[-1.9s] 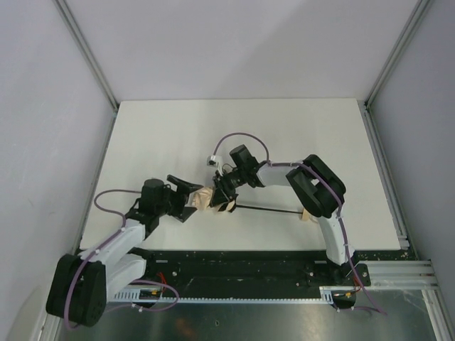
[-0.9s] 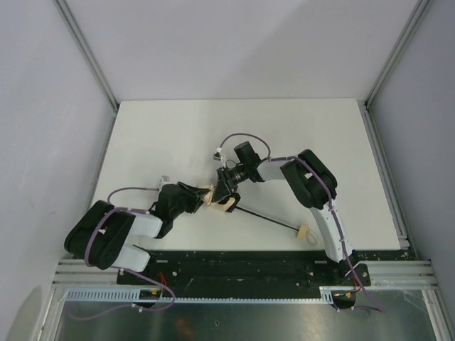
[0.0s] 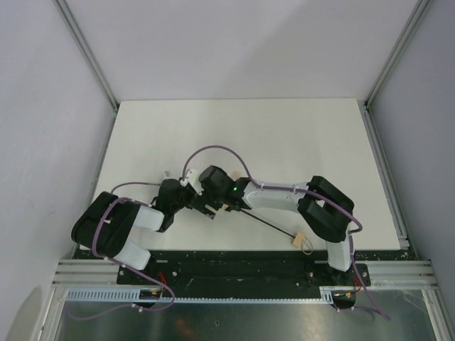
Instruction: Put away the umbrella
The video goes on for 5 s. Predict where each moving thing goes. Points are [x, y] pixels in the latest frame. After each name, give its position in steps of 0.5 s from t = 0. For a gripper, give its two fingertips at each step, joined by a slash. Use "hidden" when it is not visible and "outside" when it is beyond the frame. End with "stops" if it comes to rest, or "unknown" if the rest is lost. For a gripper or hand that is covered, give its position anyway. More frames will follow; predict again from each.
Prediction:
robot's left gripper: [206, 194]/[209, 188] [205, 192]/[208, 186] [205, 192]/[207, 185] [204, 191]/[207, 184] [204, 197]/[213, 180] [215, 190]/[216, 187] [214, 193]/[216, 188] [212, 194]/[215, 189] [208, 200]/[217, 181] [214, 194]/[216, 189] [209, 194]/[211, 190]
robot's right gripper: [204, 209]/[214, 191] [202, 199]/[212, 184] [211, 196]/[221, 180] [211, 195]/[215, 189] [213, 195]/[216, 193] [215, 195]/[218, 195] [210, 205]/[223, 193] [220, 199]/[222, 196] [216, 198]/[220, 194] [215, 201]/[219, 195] [216, 198]/[231, 188]

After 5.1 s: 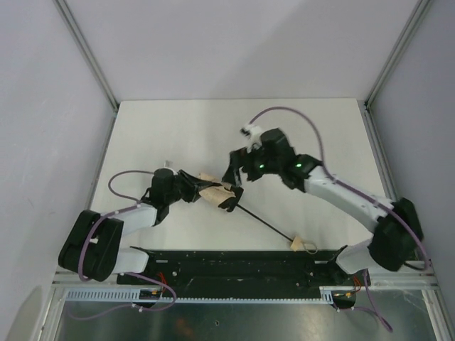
beige and black folding umbrella: [244, 208] [247, 189] [249, 169] [249, 163] [249, 163] [249, 163] [249, 161] [249, 158] [249, 157] [249, 162] [249, 181]
robot's left gripper: [209, 187]/[211, 183] [213, 161]/[213, 158] [209, 133]/[206, 130] [207, 127]/[203, 125] [207, 127]/[203, 125] [207, 128]/[203, 125] [207, 127]/[203, 124] [208, 123]/[204, 120] [208, 122]/[204, 119] [209, 124]/[205, 121] [209, 134]/[205, 131]
robot's right gripper: [224, 179]/[241, 171] [275, 154]/[288, 163] [245, 167]/[248, 182] [217, 175]/[212, 195] [221, 168]/[212, 186] [229, 159]/[216, 178] [232, 157]/[220, 174] [219, 166]/[210, 182] [215, 165]/[207, 178] [213, 164]/[206, 177] [221, 161]/[221, 161]

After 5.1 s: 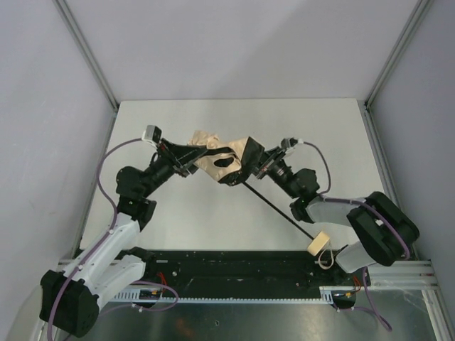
beige and black folding umbrella: [250, 187] [247, 202] [242, 209] [236, 216] [232, 224] [229, 225] [227, 226] [229, 222] [235, 198] [227, 179] [220, 155]
robot's left gripper: [211, 149]/[208, 146] [213, 170]/[214, 166] [211, 177]/[213, 174] [206, 182]/[208, 177] [203, 189]/[206, 184] [203, 192]/[206, 187] [199, 189]/[202, 184] [197, 193]/[200, 188] [197, 184]/[200, 178] [191, 167]/[193, 162] [189, 124]/[195, 127]
robot's right gripper: [238, 152]/[238, 152] [243, 156]/[243, 156] [223, 178]/[223, 178] [207, 191]/[207, 191] [203, 204]/[203, 204] [199, 210]/[199, 210] [194, 205]/[194, 205] [193, 206]/[193, 206] [192, 225]/[193, 224] [204, 224]/[207, 207] [246, 171]/[260, 161]

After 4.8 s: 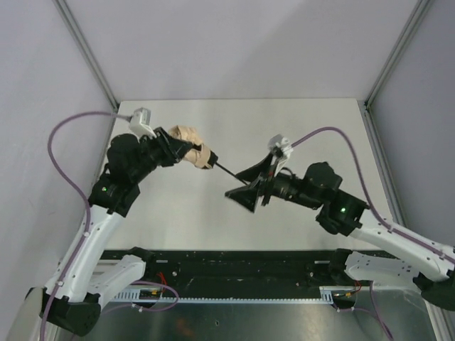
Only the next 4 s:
beige and black folding umbrella: [218, 165] [222, 138] [228, 158] [217, 156] [177, 134] [161, 116] stops
robot's left gripper: [185, 144]/[191, 143] [209, 117]/[215, 122] [226, 147]/[232, 151] [225, 154]/[231, 156] [167, 130]/[168, 125] [152, 118]/[151, 113] [149, 134]/[143, 117] [192, 129]/[190, 113] unknown
robot's right gripper: [226, 192]/[235, 175] [254, 173]/[269, 165] [261, 176]/[277, 168] [262, 181]/[277, 174] [259, 184]/[273, 177] [259, 183]/[274, 176] [260, 181]/[273, 174] [283, 166]/[304, 163] unknown

